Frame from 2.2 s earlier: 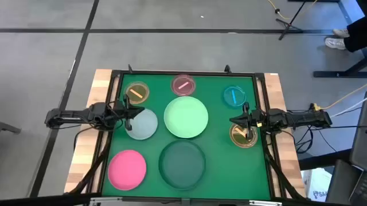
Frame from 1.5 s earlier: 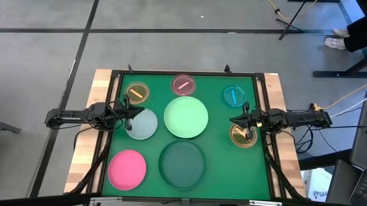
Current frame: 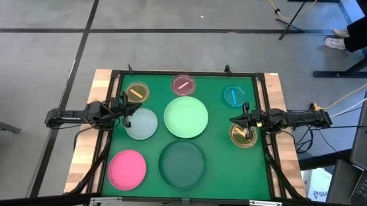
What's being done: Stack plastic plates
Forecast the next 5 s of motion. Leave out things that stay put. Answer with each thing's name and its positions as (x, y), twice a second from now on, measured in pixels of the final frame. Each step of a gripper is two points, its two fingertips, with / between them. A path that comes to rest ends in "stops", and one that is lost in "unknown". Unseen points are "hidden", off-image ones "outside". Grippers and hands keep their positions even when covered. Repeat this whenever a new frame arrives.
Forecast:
dark green plate: (182, 164) (182, 164) (182, 164) (182, 164) (182, 164) (182, 164) (182, 164) (182, 164) (189, 168) (189, 166) (188, 152)
robot's left gripper: (142, 103)/(142, 103) (138, 102)/(138, 102) (135, 101)/(135, 101) stops
robot's right gripper: (230, 120)/(230, 120) (230, 118)/(230, 118) (225, 115)/(225, 115) (212, 127)/(212, 127) (197, 141)/(197, 141) (197, 145)/(198, 140) (195, 148)/(197, 142) (196, 148)/(197, 144) (196, 145)/(196, 145) (195, 143)/(195, 143) (193, 122)/(193, 122)

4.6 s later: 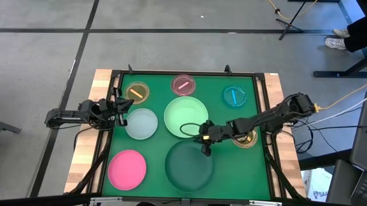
dark green plate: (189, 166) (188, 147) (187, 128) (186, 118) stops
robot's left gripper: (134, 100)/(134, 100) (134, 101)/(134, 101) (134, 101)/(134, 101) (134, 101)/(134, 101) (137, 103)/(137, 103) (147, 107)/(147, 107) (150, 111)/(150, 112) (153, 122)/(152, 127) (147, 138)/(146, 143) (133, 146)/(133, 150) (128, 148)/(128, 152)
robot's right gripper: (194, 140)/(194, 140) (192, 116)/(192, 116) (195, 96)/(195, 96) (196, 100)/(196, 100) (194, 101)/(196, 97) (189, 124)/(189, 118) (189, 144)/(188, 138) (188, 143)/(188, 137) stops

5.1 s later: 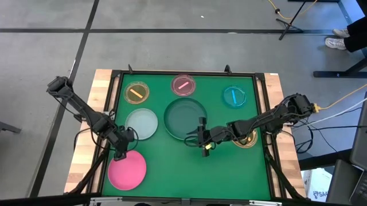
bright pink plate: (127, 170) (127, 171) (127, 172) (130, 173) (133, 172) (147, 159) (164, 142) (177, 127) (184, 114) (185, 120) (185, 120)
robot's left gripper: (127, 148)/(127, 152) (126, 148)/(127, 152) (127, 153)/(127, 155) (131, 154)/(131, 155) (132, 153)/(132, 154) (149, 146)/(149, 146) (161, 129)/(161, 129) (170, 109)/(170, 110) (173, 101)/(173, 101) (175, 106)/(176, 107) (175, 104)/(176, 107)
robot's right gripper: (188, 140)/(188, 134) (188, 140)/(188, 134) (188, 140)/(188, 134) (188, 140)/(188, 134) (188, 142)/(188, 136) (192, 142)/(192, 136) (193, 140)/(193, 134) (202, 123)/(204, 118) (214, 113)/(217, 108) stops

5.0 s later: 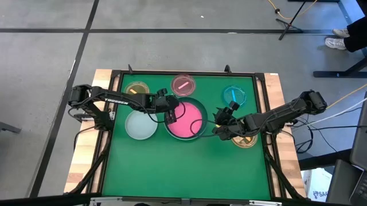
pale blue plate: (141, 124) (141, 124) (141, 124) (141, 124) (141, 124) (141, 124) (143, 122) (144, 121) (145, 121) (147, 118) (153, 114)
robot's left gripper: (175, 104)/(176, 107) (174, 105)/(175, 109) (161, 117)/(162, 121) (151, 130)/(152, 134) (145, 137)/(145, 141) (145, 137)/(145, 140) (146, 137)/(146, 138) (146, 136)/(146, 137) (147, 135)/(147, 135) (147, 135)/(147, 135) (153, 130)/(153, 130)

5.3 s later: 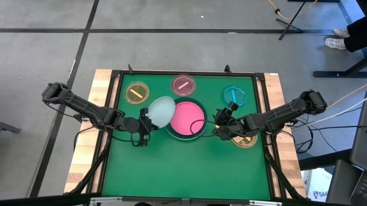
pale blue plate: (161, 112) (163, 111) (169, 112) (177, 113) (182, 113) (185, 115) (186, 118) stops
robot's left gripper: (160, 128)/(160, 129) (162, 127)/(162, 127) (168, 130)/(168, 130) (175, 130)/(175, 130) (183, 129)/(183, 130) (182, 129)/(182, 130) (181, 128)/(181, 132) (177, 130)/(177, 135) (172, 134)/(172, 138) stops
robot's right gripper: (213, 115)/(216, 110) (212, 115)/(216, 110) (212, 115)/(216, 110) (213, 113)/(217, 109) (220, 109)/(223, 104) (222, 108)/(225, 103) (221, 111)/(224, 106) (220, 117)/(222, 112) (219, 129)/(221, 124) (227, 142)/(229, 137) (233, 140)/(236, 136)

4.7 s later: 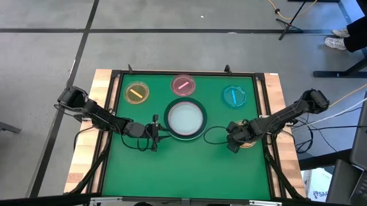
translucent amber plate: (243, 134) (243, 134) (243, 135) (241, 133) (239, 130) (232, 127) (224, 128) (217, 134) (209, 136) (195, 127) (186, 122)
robot's right gripper: (232, 140)/(235, 136) (233, 141)/(236, 137) (234, 143)/(236, 139) (231, 144)/(233, 139) (232, 141)/(233, 140) (231, 139)/(231, 139) (225, 140)/(225, 140) (222, 144)/(222, 144) (218, 148)/(218, 148) (203, 140)/(203, 140) (190, 128)/(190, 128)

